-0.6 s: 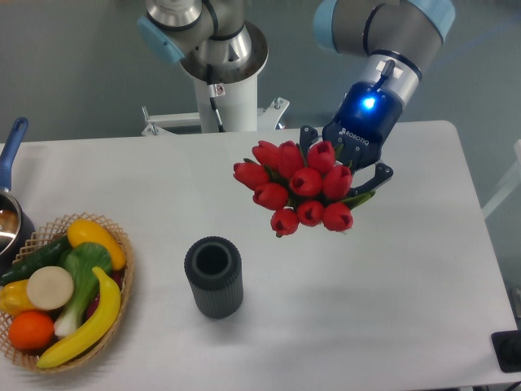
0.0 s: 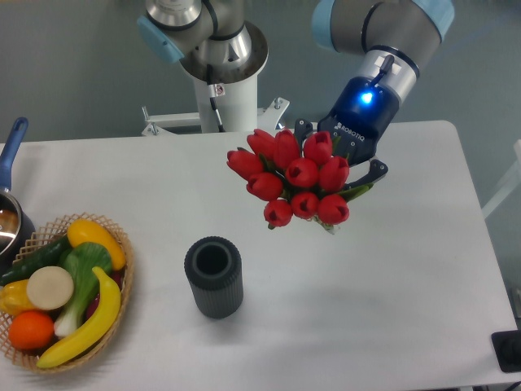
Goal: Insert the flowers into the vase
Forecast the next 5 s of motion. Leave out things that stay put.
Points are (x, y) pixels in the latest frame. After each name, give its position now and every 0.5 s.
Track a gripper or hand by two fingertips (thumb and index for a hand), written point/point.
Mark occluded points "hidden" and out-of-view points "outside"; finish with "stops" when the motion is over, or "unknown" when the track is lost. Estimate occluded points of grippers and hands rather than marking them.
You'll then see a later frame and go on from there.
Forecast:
red tulip bouquet: (294, 178) (250, 165) (206, 152) (175, 159) (175, 172) (176, 185) (176, 197) (176, 206) (180, 219) (183, 229) (182, 228)
gripper: (318, 215)/(294, 202) (282, 200)/(259, 182) (221, 198)/(202, 177) (188, 203)/(171, 181) (184, 220)/(167, 197) (187, 229)/(171, 207) (190, 237)/(174, 215) (189, 242)/(174, 221) (196, 255)/(181, 235) (199, 261)/(184, 241) (197, 257)/(183, 239)

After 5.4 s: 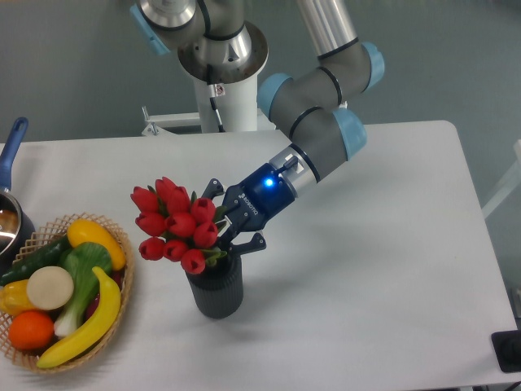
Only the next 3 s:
red tulip bouquet: (182, 230) (193, 238) (202, 248) (210, 254) stops
human hand: outside outside outside outside outside (192, 376)/(216, 349) (191, 363)/(222, 334)
gripper: (198, 259)/(184, 240) (206, 265)/(192, 246) (213, 270)/(191, 241) (228, 272)/(196, 231) (247, 260)/(211, 222) (291, 233)/(248, 204) (358, 175)/(304, 160)

